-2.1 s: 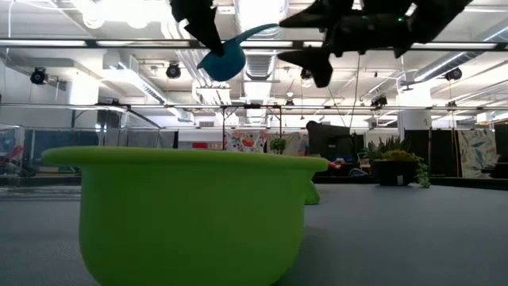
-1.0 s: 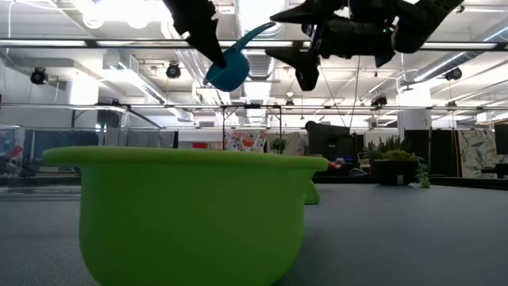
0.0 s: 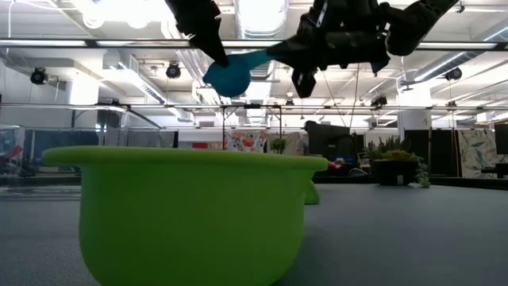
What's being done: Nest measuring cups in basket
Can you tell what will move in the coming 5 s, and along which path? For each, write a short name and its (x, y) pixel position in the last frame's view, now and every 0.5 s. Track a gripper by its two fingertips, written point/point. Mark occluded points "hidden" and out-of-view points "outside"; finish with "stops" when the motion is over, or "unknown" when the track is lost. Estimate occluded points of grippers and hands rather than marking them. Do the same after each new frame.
teal measuring cup: (235, 72) (285, 107) (290, 127) (294, 139) (296, 140) (298, 143) (300, 146) (301, 148) (301, 159) stops
robot's left gripper: (226, 64)/(226, 64) (219, 39)/(223, 39) (228, 42)/(234, 39) (232, 53)/(238, 51) (233, 54)/(239, 51) (233, 54)/(239, 51) (233, 54)/(239, 51) (233, 55)/(239, 51) (233, 55)/(239, 51) (240, 71)/(245, 66) (266, 108)/(270, 104)
robot's right gripper: (270, 55)/(270, 55) (300, 80)/(300, 80) (305, 101)/(305, 101) (296, 120)/(296, 120) (299, 106)/(301, 116) (310, 105)/(314, 116) (330, 120)/(331, 127) (333, 128)/(334, 135) (339, 129)/(336, 138) (337, 118)/(331, 129) (349, 103)/(336, 115)

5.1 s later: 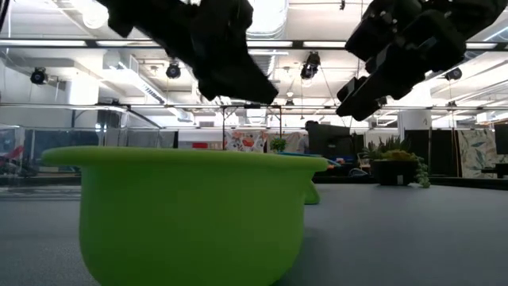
green measuring cup: (191, 214) (191, 214) (191, 214) (191, 214) (198, 215) (214, 215) (231, 215) stops
robot's left gripper: (272, 100)/(276, 94) (256, 61)/(256, 43) (227, 146)/(229, 119) (185, 165)/(176, 128) (175, 169)/(158, 147) (145, 162)/(145, 161) (217, 65)/(216, 65) (244, 62)/(244, 62) (245, 37)/(245, 12) (196, 154)/(222, 100) (169, 238)/(199, 209)
robot's right gripper: (354, 100)/(340, 112) (368, 86)/(350, 98) (375, 66)/(356, 80) (377, 70)/(358, 82) (374, 77)/(359, 87) (373, 80)/(361, 88) (367, 83)/(356, 90) (368, 83)/(355, 90) (369, 84)/(355, 91) (369, 85)/(356, 92) (365, 96)/(354, 102)

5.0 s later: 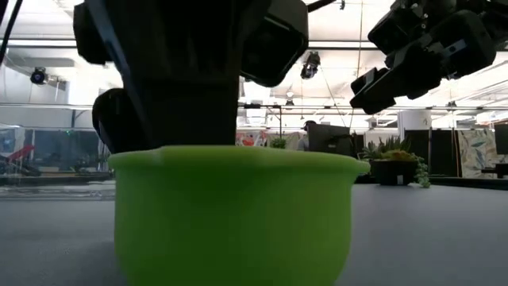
green measuring cup: (234, 215) (137, 191) (189, 124) (240, 102) (254, 111) (255, 110) (258, 109) (257, 109) (254, 107) (251, 106) (261, 137)
blue measuring cup: hidden (291, 187) (291, 187) (291, 187) (291, 187) (291, 187) (291, 187) (291, 187) (291, 187) (291, 187) (281, 179)
robot's left gripper: (169, 238)/(199, 209) (143, 224)/(142, 223) (199, 123)/(199, 122) (241, 110)/(241, 110) (253, 115)/(253, 115) (253, 115)/(253, 115) (257, 114)/(257, 114) (257, 114)/(257, 114) (253, 115)/(253, 115) (252, 115)/(252, 115) (238, 56)/(238, 53)
robot's right gripper: (365, 96)/(354, 102) (365, 96)/(354, 103) (366, 69)/(352, 78) (361, 88)/(350, 94) (355, 125)/(351, 127) (340, 109)/(338, 109) (333, 83)/(324, 85) (299, 97)/(290, 101) (285, 104)/(278, 105) (286, 108)/(281, 109) (291, 122)/(288, 122)

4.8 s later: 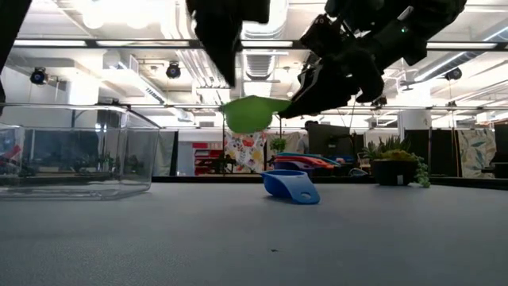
green measuring cup: (253, 113) (274, 173) (264, 181) (264, 181) (264, 181) (264, 181) (267, 179) (271, 176) (276, 173) (296, 145) (307, 126)
blue measuring cup: (291, 187) (268, 168) (263, 185) stops
robot's left gripper: (231, 89)/(230, 88) (254, 32)/(255, 27) (251, 87)/(252, 85) (263, 128)/(265, 127) (247, 159)/(250, 159) (249, 167)/(253, 165) (250, 170)/(254, 167) (246, 190)/(259, 182) (259, 181)/(260, 180) (276, 142)/(277, 142) (305, 114)/(305, 114)
robot's right gripper: (287, 115)/(283, 115) (303, 121)/(303, 122) (308, 114)/(308, 114) (309, 111)/(309, 111) (324, 120)/(324, 120) (345, 96)/(345, 96) (351, 100)/(350, 101) (351, 100)/(350, 101) (351, 100)/(350, 101) (351, 102)/(351, 102) (353, 97)/(353, 98)

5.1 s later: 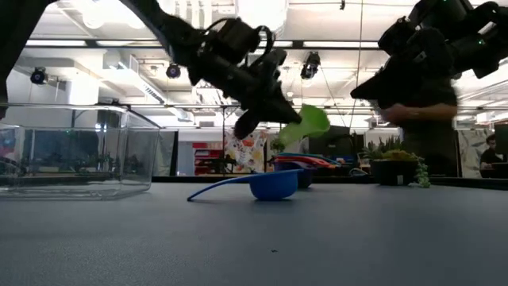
green measuring cup: (307, 125) (295, 131) (292, 152) (292, 152) (292, 152) (292, 152) (292, 152) (292, 157) stops
robot's left gripper: (300, 121)/(300, 121) (290, 127)/(290, 127) (283, 137)/(288, 129) (280, 109)/(284, 96) (248, 78)/(252, 73) (225, 60)/(226, 57) (230, 61)/(230, 60) (231, 65)/(231, 64) (232, 73)/(232, 72) (232, 77)/(232, 75) (232, 77)/(232, 76)
robot's right gripper: (353, 93)/(353, 94) (354, 89)/(353, 90) (354, 89)/(353, 90) (356, 94)/(356, 95) (353, 90)/(352, 91) (327, 89)/(327, 90) (290, 102)/(290, 102) (280, 143)/(280, 144) (284, 118)/(284, 119) (287, 82)/(287, 83) (295, 99)/(294, 100)

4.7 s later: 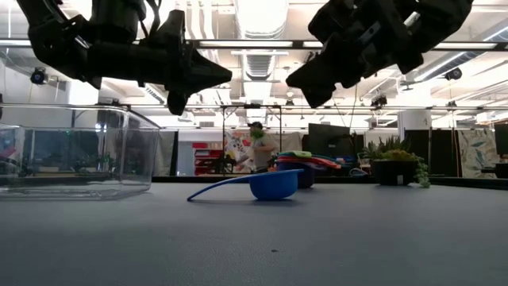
blue measuring cup: (263, 185) (263, 185) (267, 180) (272, 175) (317, 166) (340, 171) (350, 181) stops
robot's left gripper: (232, 77)/(232, 76) (232, 79)/(232, 78) (231, 82)/(231, 81) (231, 85)/(231, 83) (230, 87)/(231, 85) (230, 87)/(231, 85) (230, 88)/(231, 86) (230, 88)/(231, 86) (230, 88)/(230, 87) (230, 88)/(230, 87) (233, 83)/(233, 82)
robot's right gripper: (291, 81)/(290, 82) (294, 124)/(293, 125) (292, 150)/(280, 151) (292, 195)/(287, 191) (334, 177)/(333, 177) (374, 179)/(368, 178) (376, 148)/(361, 147) (380, 158)/(369, 157) (383, 128)/(377, 128) (381, 148)/(377, 147) (377, 149)/(374, 147)

